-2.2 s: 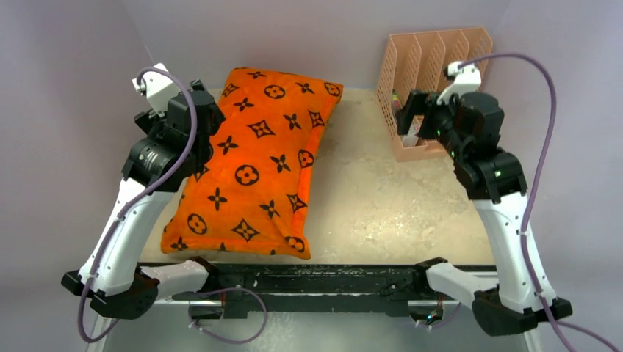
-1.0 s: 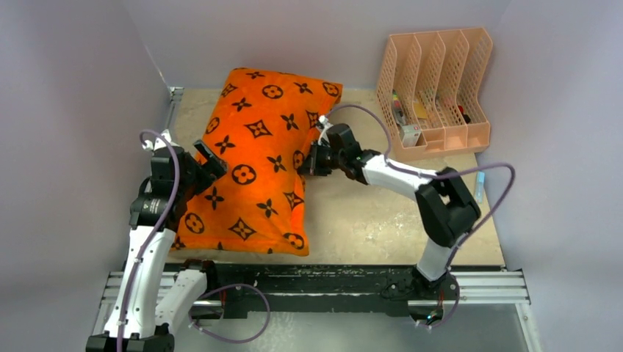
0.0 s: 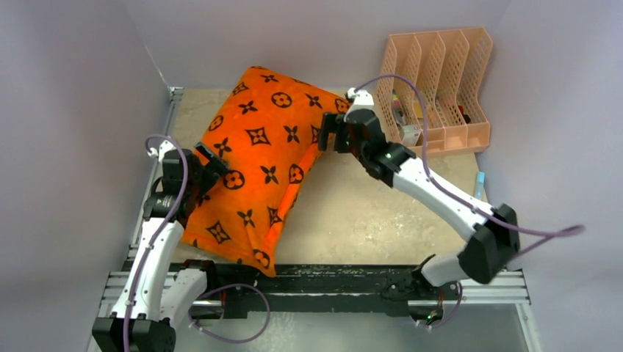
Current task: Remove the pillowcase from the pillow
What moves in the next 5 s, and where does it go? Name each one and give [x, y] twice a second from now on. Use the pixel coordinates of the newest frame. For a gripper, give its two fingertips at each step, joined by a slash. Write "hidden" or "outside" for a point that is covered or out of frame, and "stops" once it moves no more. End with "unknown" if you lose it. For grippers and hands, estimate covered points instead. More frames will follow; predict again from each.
orange patterned pillowcase: [256, 163] [256, 165] [276, 173] [286, 186] [307, 194] [319, 197] [321, 197] [320, 197] [320, 197] [319, 197] [314, 187]
robot's left gripper: [207, 183]/[228, 162] [214, 183]/[235, 164] [225, 172]/[235, 164] [234, 158]/[235, 158] [265, 163]/[266, 163] [229, 164]/[253, 152] [190, 178]/[214, 159] [223, 180]/[240, 159] [212, 161]/[226, 141] [236, 168]/[239, 162] [239, 140]/[240, 139]
robot's right gripper: [317, 136]/[344, 135] [310, 128]/[311, 129] [318, 198]/[318, 198] [322, 213]/[341, 200] [286, 175]/[314, 160] [333, 175]/[333, 175] [331, 183]/[331, 183] [329, 184]/[329, 184] [327, 187]/[327, 187] [321, 185]/[323, 184] [317, 214]/[325, 206]

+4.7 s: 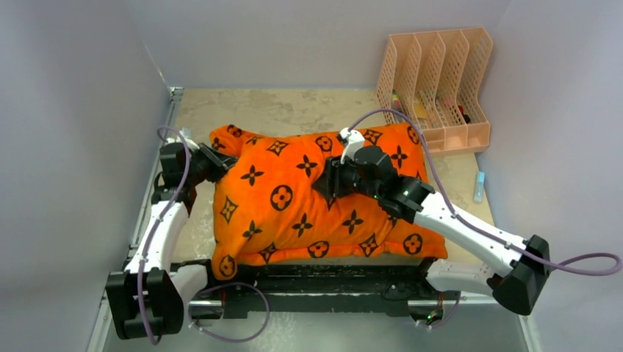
orange patterned pillowcase: [319, 197] [309, 178] [298, 158] [296, 147] [318, 159] [339, 179] [351, 190] [355, 192] [360, 190] [356, 198] [357, 206]
robot's left gripper: [239, 159]/[240, 158] [243, 111]/[244, 110] [238, 92]/[239, 91] [248, 117]/[249, 117] [290, 163]/[291, 164] [311, 219]/[312, 220] [321, 247]/[323, 249] [288, 215]/[308, 232] [286, 209]/[307, 225] [287, 226]/[305, 247] [262, 211]/[285, 232]
robot's right gripper: [311, 187]/[322, 183] [321, 231]/[329, 225] [289, 181]/[301, 176] [327, 145]/[348, 137] [338, 140]/[368, 133] [355, 128]/[388, 122] [346, 128]/[378, 121] [387, 175]/[414, 180] [405, 179]/[429, 179] [364, 165]/[394, 154] [365, 198]/[365, 198]

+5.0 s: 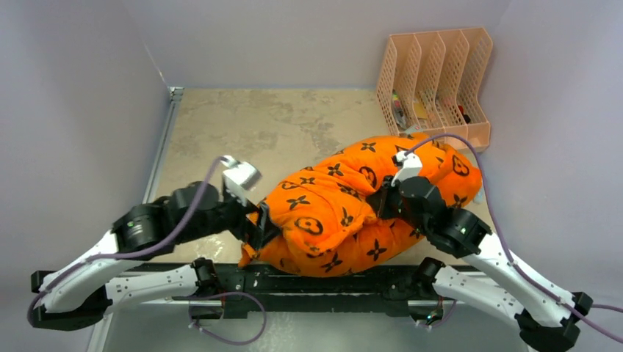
orange patterned pillowcase: [357, 206] [353, 226] [351, 229] [341, 215] [331, 200] [337, 206] [346, 216] stops
robot's left gripper: [259, 207]/[284, 227] [245, 177]/[280, 177] [243, 208]/[272, 198] [286, 220]/[288, 220] [275, 140]/[276, 139] [266, 175]/[267, 174] [283, 172]/[284, 171] [258, 179]/[276, 168] [249, 184]/[271, 174] [278, 195]/[295, 189] [275, 196]/[276, 196]
robot's right gripper: [366, 199]/[366, 199] [358, 198]/[375, 199] [327, 187]/[350, 181] [339, 193]/[339, 193] [345, 142]/[345, 142] [322, 155]/[344, 146] [300, 164]/[318, 151] [282, 192]/[303, 183] [302, 182]/[302, 182] [309, 191]/[310, 191] [303, 184]/[305, 183]

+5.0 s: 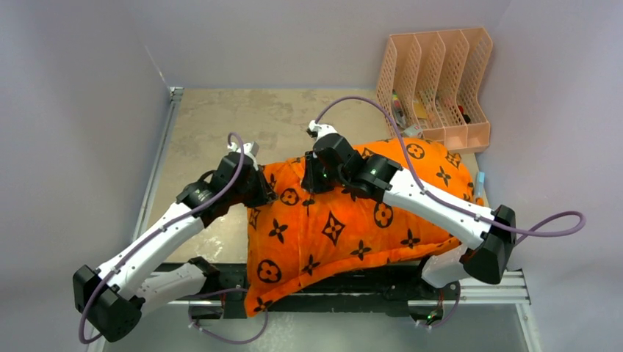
orange patterned pillowcase: [350, 217] [350, 217] [350, 217] [350, 217] [350, 215] [350, 214] [347, 216] [318, 211] [293, 204] [303, 187] [301, 184]
white pillow: hidden [349, 213] [349, 213] [349, 213] [349, 211] [349, 210] [345, 212] [317, 207] [293, 202] [303, 184] [301, 181]
robot's left gripper: [275, 196]/[276, 196] [258, 198]/[259, 198] [242, 203]/[259, 198] [271, 183]/[290, 175] [264, 193]/[266, 193] [249, 197]/[250, 197] [257, 198]/[258, 197] [259, 195]/[260, 195] [230, 193]/[231, 193] [239, 180]/[240, 179] [233, 149]/[235, 149]
robot's right gripper: [303, 184]/[305, 184] [316, 181]/[316, 181] [332, 188]/[332, 188] [323, 193]/[323, 193] [334, 185]/[334, 185] [348, 184]/[348, 184] [338, 177]/[362, 174] [392, 172]/[404, 175] [307, 130]/[307, 130] [342, 119]/[352, 117] [340, 98]/[359, 92]

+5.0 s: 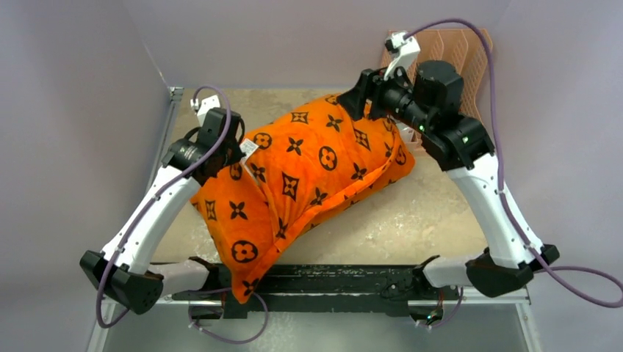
orange patterned pillowcase: [301, 184] [303, 187] [303, 187] [314, 183] stops
white pillow: [301, 181] [303, 184] [303, 184] [314, 180] stops
robot's left gripper: [233, 152]/[234, 151] [232, 189]/[233, 188] [232, 191]/[233, 190] [237, 202]/[238, 201] [234, 193]/[253, 178] [227, 199]/[240, 187] [228, 207]/[229, 206] [230, 207]/[231, 206] [232, 207]/[232, 206] [233, 208]/[234, 207] [237, 202]/[237, 201]
robot's right gripper: [334, 99]/[352, 92] [261, 194]/[276, 179] [266, 186]/[271, 182] [316, 154]/[316, 154] [303, 170]/[303, 170] [305, 176]/[305, 176] [301, 176]/[305, 175] [242, 197]/[254, 186] [263, 194]/[289, 190] [261, 194]/[283, 193] [266, 159]/[266, 159]

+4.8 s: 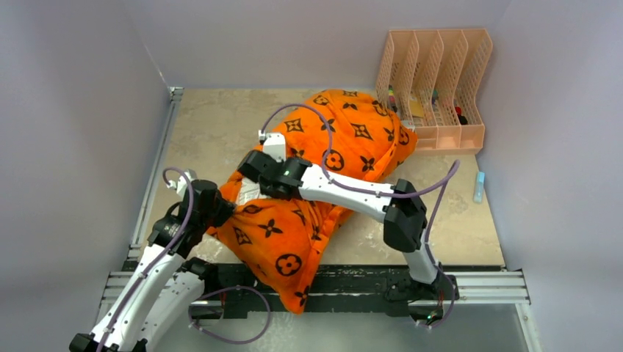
orange patterned pillowcase: [311, 190] [315, 182] [321, 181] [327, 192] stops
white pillow: [311, 187] [315, 179] [321, 178] [327, 189] [328, 188] [327, 185] [325, 189] [325, 189] [325, 189] hidden [325, 189]
robot's left gripper: [235, 207]/[236, 206] [239, 193]/[240, 192] [235, 201]/[250, 187] [240, 207]/[257, 193] [239, 204]/[239, 203] [236, 207]/[236, 206] [242, 214]/[243, 213] stops
robot's right gripper: [272, 182]/[272, 182] [277, 139]/[277, 139] [296, 163]/[296, 163] [307, 188]/[307, 188] [312, 175]/[312, 175] [304, 153]/[305, 153] [281, 180]/[295, 173] [266, 194]/[286, 187] [268, 177]/[293, 167] [254, 206]/[276, 196] [278, 196]/[278, 196]

